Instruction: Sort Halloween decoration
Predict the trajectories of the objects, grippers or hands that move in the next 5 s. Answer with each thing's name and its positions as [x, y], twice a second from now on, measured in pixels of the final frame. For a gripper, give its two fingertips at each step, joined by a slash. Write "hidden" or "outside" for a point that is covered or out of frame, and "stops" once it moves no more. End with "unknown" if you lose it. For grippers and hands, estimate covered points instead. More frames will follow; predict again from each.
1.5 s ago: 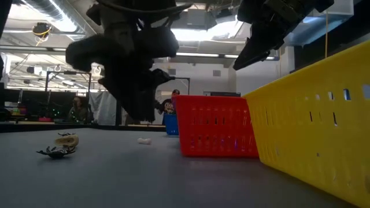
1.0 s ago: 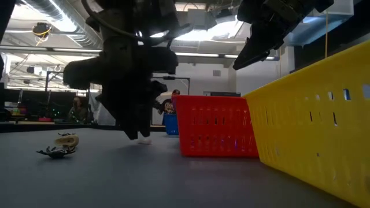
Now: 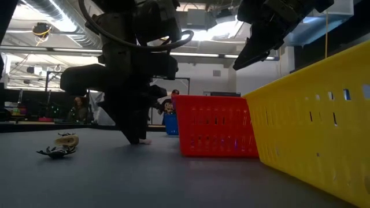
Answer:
robot's left gripper: [138, 146]/[133, 148] [135, 147]/[134, 147] [138, 135]/[137, 135] [153, 115]/[153, 115] [176, 104]/[176, 104] [184, 93]/[185, 93] stops
robot's right gripper: [236, 62]/[234, 66] [236, 62]/[235, 66] [236, 62]/[235, 66] [236, 62]/[234, 66] [236, 62]/[234, 66] [236, 62]/[234, 66] [236, 62]/[234, 66] [236, 62]/[234, 66] [236, 61]/[235, 65] [254, 63]/[250, 76] [285, 86]/[273, 96]

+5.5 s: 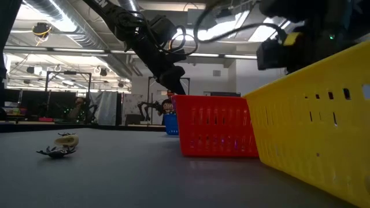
robot's left gripper: [182, 94]/[185, 95] [182, 94]/[185, 95] [182, 94]/[185, 95] [182, 94]/[185, 95] [182, 94]/[185, 95] [182, 94]/[185, 95] [182, 94]/[185, 95] [181, 94]/[184, 95] [180, 88]/[182, 89] [154, 64]/[154, 62] [120, 62]/[118, 56]
robot's right gripper: [305, 131]/[289, 131] [316, 152]/[297, 147] [314, 151]/[304, 149] [312, 151]/[307, 150] [311, 115]/[305, 115] [323, 37]/[311, 48] outside outside outside/[325, 35] [365, 12]/[314, 51] [361, 17]/[312, 53]

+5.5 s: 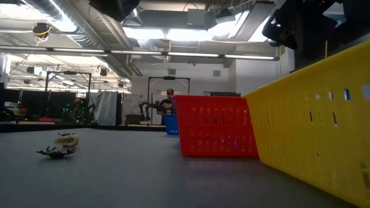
black toy spider: [56, 153] [56, 153] [56, 153] [56, 152] [56, 150] [56, 150] [51, 144] [50, 141] [120, 99] [178, 82] [197, 86]
robot's left gripper: [119, 17]/[105, 6] [98, 62]/[70, 58] [61, 140]/[24, 143] [69, 142]/[33, 146] [69, 158]/[34, 162] [70, 159]/[35, 163] [58, 161]/[46, 162] [50, 160]/[49, 160] [118, 98]/[117, 98] [197, 80]/[197, 80] [200, 82]/[200, 82]
robot's right gripper: [359, 15]/[311, 51] [358, 11]/[310, 49] [358, 11]/[309, 49] [358, 11]/[309, 49] [350, 12]/[305, 48] [345, 15]/[302, 49] [345, 15]/[302, 49] [345, 15]/[302, 49] [345, 15]/[302, 49] [341, 15]/[299, 49] [332, 18]/[294, 50]

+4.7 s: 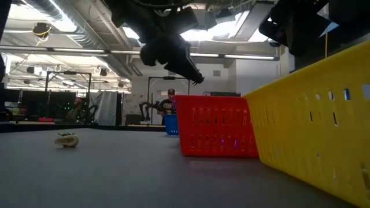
black toy spider: [198, 79] [196, 90] hidden hidden hidden hidden hidden hidden hidden hidden hidden
beige toy skull: [67, 141] [67, 141] [67, 141] [67, 141] [67, 141] [67, 141] [67, 141] [67, 141] [67, 141] [79, 127] [127, 90]
robot's left gripper: [201, 80]/[201, 80] [200, 82]/[200, 82] [199, 82]/[200, 83] [150, 83]/[146, 76] [105, 88]/[102, 81] [90, 105]/[84, 102] [74, 136]/[66, 139] [70, 145]/[61, 149] [67, 148]/[62, 151] [69, 142]/[67, 143] [133, 85]/[133, 81]
robot's right gripper: [338, 16]/[298, 49] [332, 18]/[294, 50] [332, 18]/[294, 50] [331, 18]/[293, 50] [318, 23]/[285, 51] [318, 23]/[285, 51] [318, 23]/[285, 51] [318, 23]/[285, 51] [322, 26]/[288, 53] [325, 29]/[291, 55] [327, 7]/[292, 39]

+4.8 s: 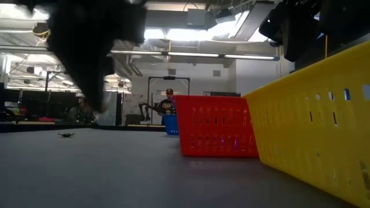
beige toy skull: [98, 106] [172, 66] [246, 25] [291, 2] hidden hidden hidden hidden hidden hidden hidden
robot's left gripper: [94, 114]/[92, 113] [193, 38]/[194, 32] outside outside [296, 3]/outside [283, 26]/[290, 4] [207, 22]/[209, 15] [144, 29]/[145, 24] [104, 50]/[105, 47] [95, 72]/[96, 70] [74, 97]/[73, 95]
robot's right gripper: [326, 28]/[291, 55] outside outside outside outside outside [304, 19]/[292, 31] [318, 30]/[304, 40] [306, 45]/[294, 54] [303, 49]/[292, 57] [303, 49]/[292, 58]

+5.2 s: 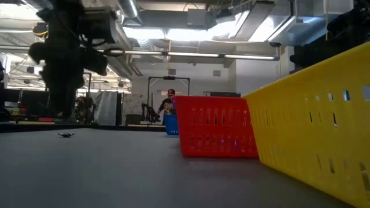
black toy spider: [66, 135] [66, 135] [66, 135] [66, 135] [66, 135] [66, 135] [67, 135] [72, 134] [82, 130] [119, 109] [157, 87]
robot's left gripper: [68, 111]/[64, 108] [59, 123]/[65, 121] [65, 125]/[79, 123] [62, 135]/[77, 134] [62, 136]/[75, 135] [64, 136]/[72, 136] [64, 136]/[69, 136] [74, 131]/[76, 131] [75, 130]/[75, 130] [88, 127]/[88, 127] [153, 94]/[153, 94]

